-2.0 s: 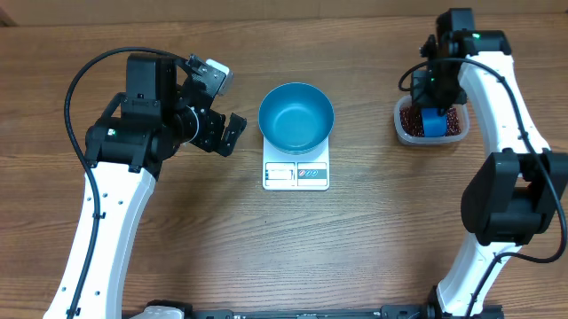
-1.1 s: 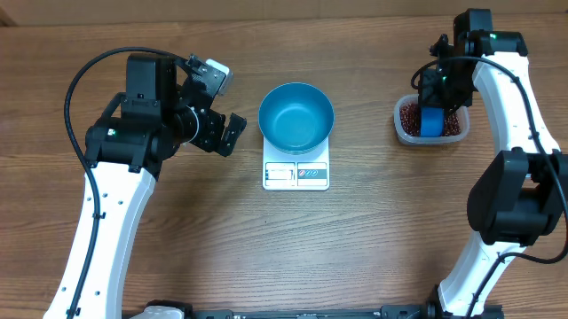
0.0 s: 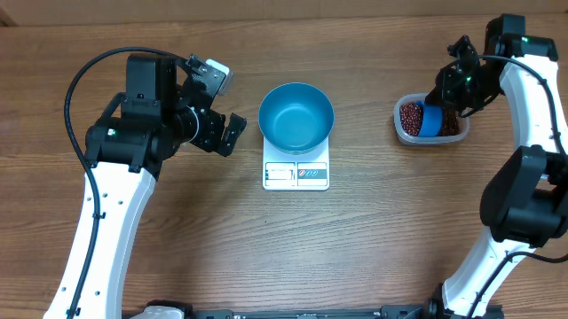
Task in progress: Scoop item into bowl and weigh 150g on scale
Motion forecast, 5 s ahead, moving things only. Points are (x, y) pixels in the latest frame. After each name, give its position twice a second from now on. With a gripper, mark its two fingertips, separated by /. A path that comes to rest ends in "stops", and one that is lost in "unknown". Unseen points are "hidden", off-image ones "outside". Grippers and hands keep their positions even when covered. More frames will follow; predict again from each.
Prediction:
robot's right gripper: (427, 102)/(427, 102) (427, 102)/(427, 102) (436, 106)/(436, 106) (438, 107)/(438, 107) (444, 108)/(444, 108) (443, 108)/(443, 108) (442, 106)/(442, 106) (450, 108)/(450, 108) (456, 106)/(456, 106) stops

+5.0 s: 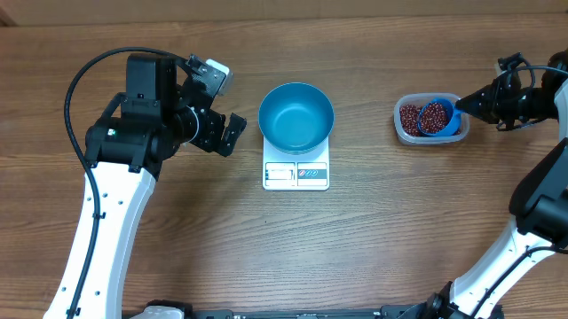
robot's left gripper: (202, 103)/(244, 124) (202, 103)/(244, 124) (202, 103)/(244, 124) (202, 103)/(244, 124) (202, 104)/(244, 125) (206, 106)/(240, 123) (228, 116)/(228, 116) (261, 139)/(261, 140) (299, 168)/(299, 168) (309, 165)/(309, 165) (311, 163)/(311, 163)

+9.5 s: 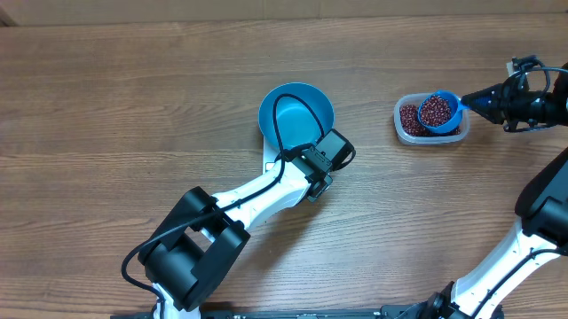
robot's left gripper: (301, 172)/(301, 172) (301, 172)/(301, 172) (299, 171)/(299, 171) (301, 172)/(301, 172) (301, 172)/(301, 172) (299, 165)/(310, 178) (284, 141)/(319, 174) (281, 131)/(322, 161) (274, 118)/(314, 142) (274, 107)/(310, 133) (271, 108)/(306, 133)

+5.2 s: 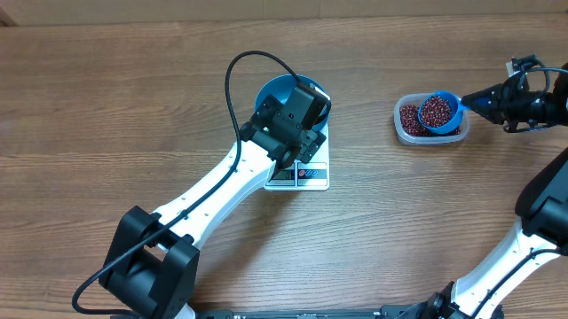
robot's left gripper: (272, 110)/(307, 135) (274, 114)/(308, 141) (279, 106)/(313, 134) (270, 98)/(305, 124) (269, 103)/(302, 129) (268, 110)/(300, 137) (271, 111)/(303, 138) (273, 112)/(305, 140) (276, 109)/(308, 137) (282, 109)/(314, 137) (286, 110)/(317, 139)

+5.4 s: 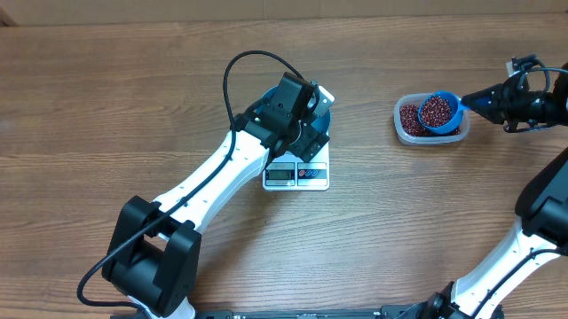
robot's left gripper: (286, 111)/(317, 139) (287, 111)/(319, 140) (286, 107)/(318, 136) (283, 94)/(319, 123) (260, 97)/(305, 130) (247, 139)/(292, 165) (245, 153)/(289, 177) (247, 156)/(289, 179) (247, 156)/(290, 179) (247, 156)/(290, 178) (243, 146)/(287, 167)

